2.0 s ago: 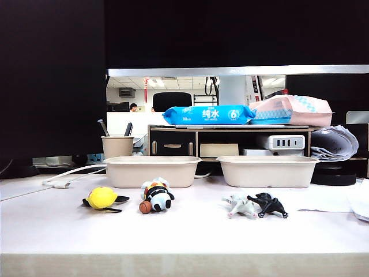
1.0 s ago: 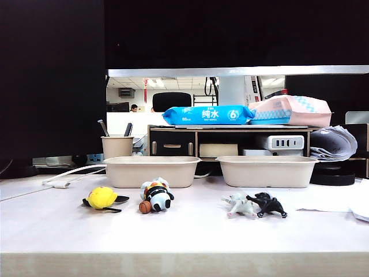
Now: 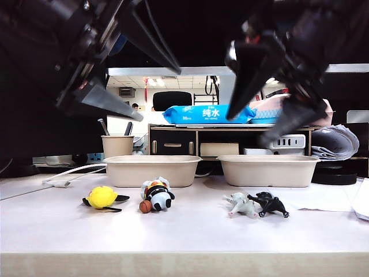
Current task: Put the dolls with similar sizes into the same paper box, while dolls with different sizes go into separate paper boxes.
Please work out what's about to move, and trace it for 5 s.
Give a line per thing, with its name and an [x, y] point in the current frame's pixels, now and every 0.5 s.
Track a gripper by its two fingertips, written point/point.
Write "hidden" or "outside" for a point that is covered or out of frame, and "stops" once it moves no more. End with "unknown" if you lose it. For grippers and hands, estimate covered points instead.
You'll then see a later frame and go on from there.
black cat figurine: [268, 205] [268, 205] [268, 205] [264, 204] [256, 204] [259, 198] [272, 181] [253, 130] [264, 121] [277, 151] hidden
white cat figurine: [240, 205] [240, 205] [238, 206] [231, 207] [219, 207] stops
robot's left gripper: [142, 117]/[180, 71] [143, 115]/[180, 67] [139, 120]/[178, 72] [139, 121]/[178, 72] [135, 126]/[175, 76] [134, 125]/[174, 76] [134, 125]/[173, 78] [136, 122]/[175, 75] [136, 122]/[175, 75] [133, 123]/[173, 79] [132, 123]/[172, 80]
robot's right gripper: [231, 115]/[264, 145] [262, 152]/[298, 167] [258, 201]/[296, 212] [237, 203]/[260, 209] [238, 217]/[268, 218] [250, 221]/[263, 221] [258, 212]/[267, 211] [243, 130]/[251, 131] [265, 115]/[272, 115] [271, 154]/[278, 154] [250, 151]/[282, 153]

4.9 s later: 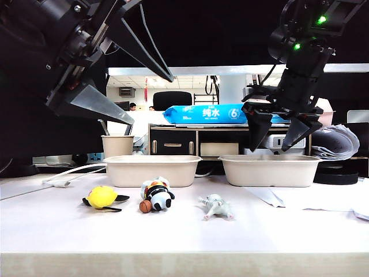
white cat figurine: [216, 207] [216, 207] [216, 207] [216, 207] [216, 207] [216, 207] [207, 206] [201, 206] [231, 188] [243, 123] [278, 119]
robot's left gripper: [132, 123]/[172, 80] [131, 124]/[171, 82] [123, 106]/[163, 66] [101, 96]/[141, 56] [101, 96]/[140, 57] [100, 96]/[140, 58] [101, 96]/[140, 58] [97, 98]/[137, 62] [95, 99]/[136, 64] [93, 99]/[134, 67] [91, 99]/[131, 71]
robot's right gripper: [253, 151]/[283, 152] [247, 77]/[279, 88] [224, 79]/[261, 97] [204, 171]/[253, 190] [190, 179]/[239, 191] [186, 206]/[226, 214] [176, 209]/[214, 216] [194, 218]/[206, 219] [223, 189]/[230, 190] [229, 110]/[234, 110] [274, 120]/[278, 120]

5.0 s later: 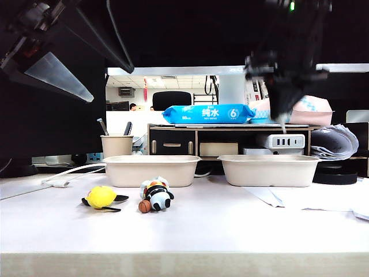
white cat figurine: [278, 119] [278, 143] hidden hidden hidden hidden hidden hidden hidden hidden hidden
yellow doll with black ears: [104, 199] [104, 199] [104, 199] [104, 199] [104, 199] [104, 199] [104, 199] [104, 199] [106, 199] [114, 187] [142, 107]
robot's left gripper: [91, 99]/[131, 71] [90, 99]/[130, 73] [88, 99]/[129, 74] [92, 118]/[135, 102] [92, 156]/[140, 141] [74, 174]/[129, 157] [70, 207]/[129, 189] [73, 199]/[130, 183] [77, 208]/[133, 190] [104, 207]/[116, 202] [145, 107]/[154, 103]
robot's right gripper: [274, 120]/[278, 120] [278, 143]/[282, 143] [267, 141]/[293, 140] outside [247, 40]/[276, 60] [173, 107]/[204, 127] [168, 106]/[198, 125] [169, 107]/[200, 127] [171, 108]/[201, 128] [171, 109]/[202, 128] [192, 114]/[217, 127]

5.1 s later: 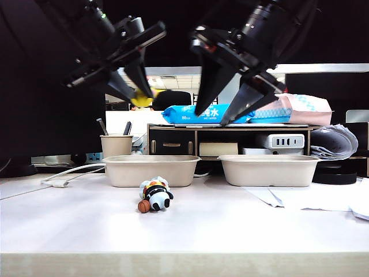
yellow doll with black ears: [146, 97] [141, 122] [138, 134] hidden hidden hidden hidden hidden hidden hidden hidden
panda doll with basketball: [156, 196] [156, 196] [156, 196] [156, 196] [156, 196] [156, 196] [156, 196] [161, 194] [167, 192] [172, 191] [173, 190]
robot's left gripper: [143, 105]/[152, 100] [134, 133]/[142, 129] [139, 140]/[147, 136] [129, 141]/[163, 123] [114, 113]/[155, 86] [137, 150]/[191, 133] [137, 175]/[194, 158] [132, 194]/[191, 179] [149, 203]/[175, 198] [159, 198]/[175, 195] [148, 158]/[198, 146]
robot's right gripper: [194, 112]/[220, 125] [185, 87]/[207, 100] [187, 92]/[210, 105] [191, 96]/[214, 109] [196, 92]/[219, 105] [228, 61]/[251, 74] [236, 55]/[259, 69] [236, 55]/[259, 69] [240, 58]/[263, 72] stops

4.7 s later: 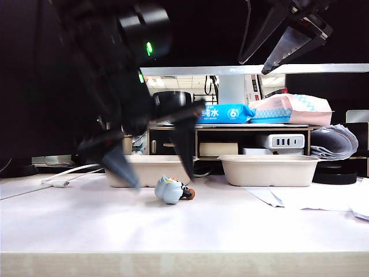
panda doll with basketball: [173, 190] [173, 190] [173, 190] [178, 191] [196, 189] [217, 186] [217, 186] [217, 186] [217, 186] [218, 186] [207, 175]
beige paper box: [149, 171] [149, 171] [149, 171] [149, 171] [149, 171] [149, 171] [149, 171] [149, 171] [149, 171] [149, 171] [141, 170]
robot's left gripper: [138, 191]/[194, 180] [149, 177]/[199, 166] [161, 177]/[209, 164] [157, 191]/[206, 181] [178, 188]/[181, 187] [189, 153]/[232, 135] [207, 153]/[255, 128] [196, 176]/[247, 154] [194, 196]/[246, 175] [204, 189]/[251, 165] [208, 195]/[236, 181]
robot's right gripper: [241, 59]/[263, 73] [240, 58]/[263, 72] [240, 59]/[263, 72] [241, 59]/[262, 72] [241, 59]/[262, 72] [241, 59]/[263, 72] [266, 66]/[287, 76] [288, 66]/[308, 76] stops

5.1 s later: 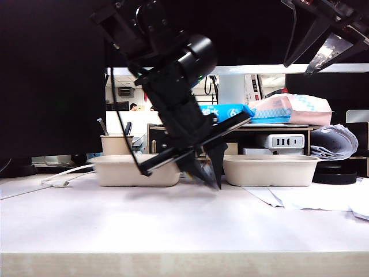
panda doll with basketball: [203, 172] [208, 171] [214, 170] [214, 170] [214, 170] [213, 170] [209, 171] stops
beige paper box: [269, 171] [269, 171] [269, 171] [269, 171] [269, 171] [269, 167] [273, 170] [270, 163] [271, 167] [272, 172] [272, 172]
robot's left gripper: [216, 190]/[222, 187] [218, 169]/[220, 168] [175, 85]/[194, 78] [148, 104]/[183, 93] [140, 111]/[175, 104] [139, 112]/[174, 105] [135, 117]/[170, 110] [135, 117]/[169, 110] [130, 113]/[165, 107] outside outside
robot's right gripper: [286, 64]/[306, 76] [282, 63]/[302, 75] [256, 88]/[274, 100] [198, 113]/[214, 122] [178, 112]/[193, 121] [178, 142]/[194, 152] [177, 150]/[192, 159] [176, 158]/[191, 168] [181, 131]/[193, 144] outside outside

